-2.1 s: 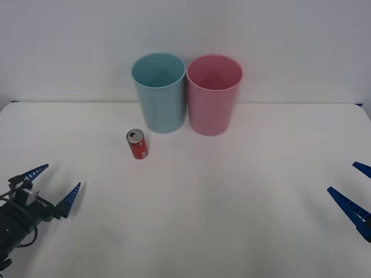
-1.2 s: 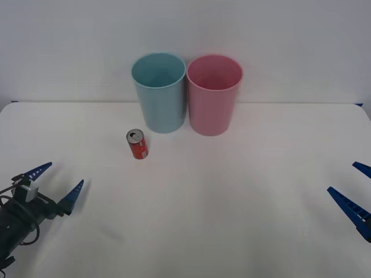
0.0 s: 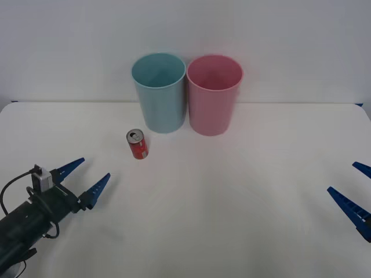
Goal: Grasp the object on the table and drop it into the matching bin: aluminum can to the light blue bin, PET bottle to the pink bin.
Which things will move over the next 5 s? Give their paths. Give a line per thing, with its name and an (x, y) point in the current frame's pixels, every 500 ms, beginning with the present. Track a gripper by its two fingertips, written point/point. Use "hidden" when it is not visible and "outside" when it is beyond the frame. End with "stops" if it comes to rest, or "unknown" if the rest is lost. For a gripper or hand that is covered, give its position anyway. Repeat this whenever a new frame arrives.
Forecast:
red aluminum can: (137, 144) (137, 144) (137, 144) (137, 144) (137, 144) (137, 144) (135, 145) (125, 138) (113, 116) (104, 85) (107, 59)
robot's left gripper: (107, 173)/(83, 159) (123, 162)/(99, 149) (136, 155)/(113, 142) (147, 149)/(124, 137) (152, 146)/(130, 134) (148, 143)/(137, 137) (143, 141)/(142, 140) (133, 137)/(131, 136) (121, 114)/(119, 113) (111, 79)/(109, 78) (113, 48)/(112, 47)

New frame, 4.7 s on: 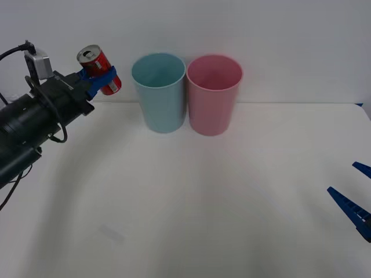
red aluminum can: (99, 70) (113, 50) (128, 37) (144, 36) hidden hidden hidden hidden hidden hidden hidden
robot's left gripper: (111, 62)/(109, 61) (118, 39)/(116, 38) (142, 30)/(140, 29) (157, 30)/(155, 30) (167, 33)/(151, 26) (173, 35)/(145, 24) (154, 45)/(128, 35) (112, 76)/(86, 58) (83, 117)/(54, 92) (52, 156)/(19, 126) (34, 177)/outside

